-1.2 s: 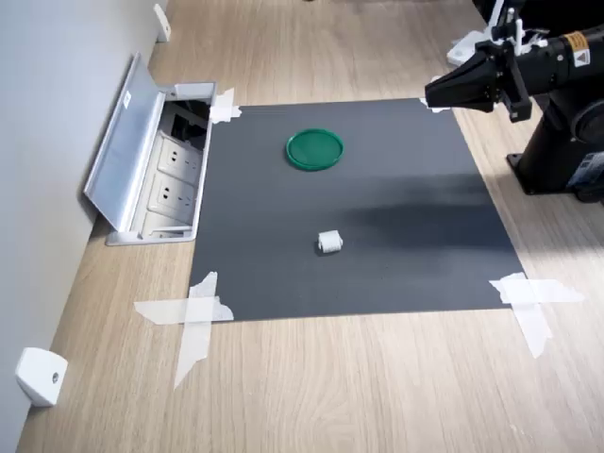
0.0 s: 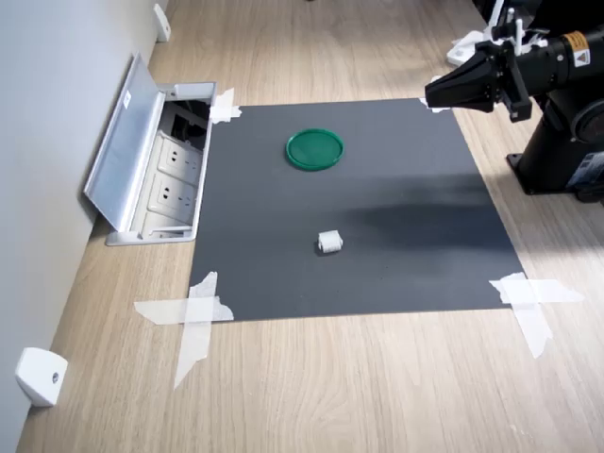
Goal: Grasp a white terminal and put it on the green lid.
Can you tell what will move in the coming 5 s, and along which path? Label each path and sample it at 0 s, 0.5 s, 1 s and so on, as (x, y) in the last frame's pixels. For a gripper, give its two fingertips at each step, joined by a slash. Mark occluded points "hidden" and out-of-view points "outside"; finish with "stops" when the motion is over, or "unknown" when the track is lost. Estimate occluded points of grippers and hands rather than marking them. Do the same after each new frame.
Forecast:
white terminal: (329, 242) (329, 242) (329, 242) (329, 242) (329, 242) (329, 242) (329, 242) (330, 241) (332, 237) (334, 234) (335, 219)
gripper: (427, 102)/(427, 102) (431, 92)/(431, 92) (431, 83)/(431, 83) (395, 111)/(395, 111) (366, 142)/(349, 118) (373, 209)/(351, 173) (356, 245)/(334, 208) (335, 255)/(319, 216) (336, 261)/(322, 222) (331, 247)/(325, 231) (340, 221)/(333, 206)

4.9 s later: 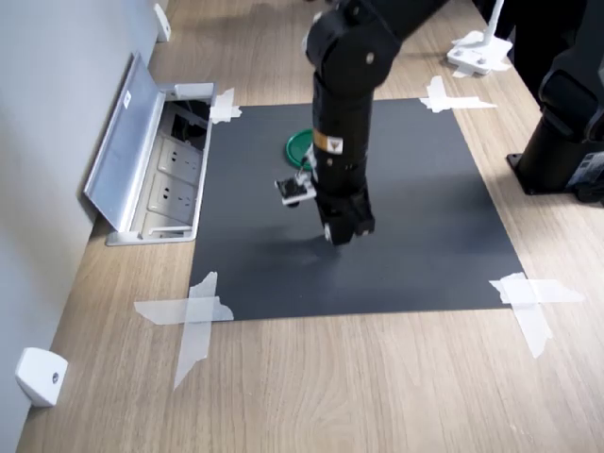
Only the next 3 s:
white terminal: (336, 231) (331, 170) (326, 124) (321, 136) (323, 142) stops
gripper: (339, 237)/(332, 221) (336, 131)/(331, 120) (326, 132)/(321, 122) (321, 141)/(316, 132) (325, 146)/(314, 125) (286, 51)/(287, 49) (333, 15)/(333, 15)

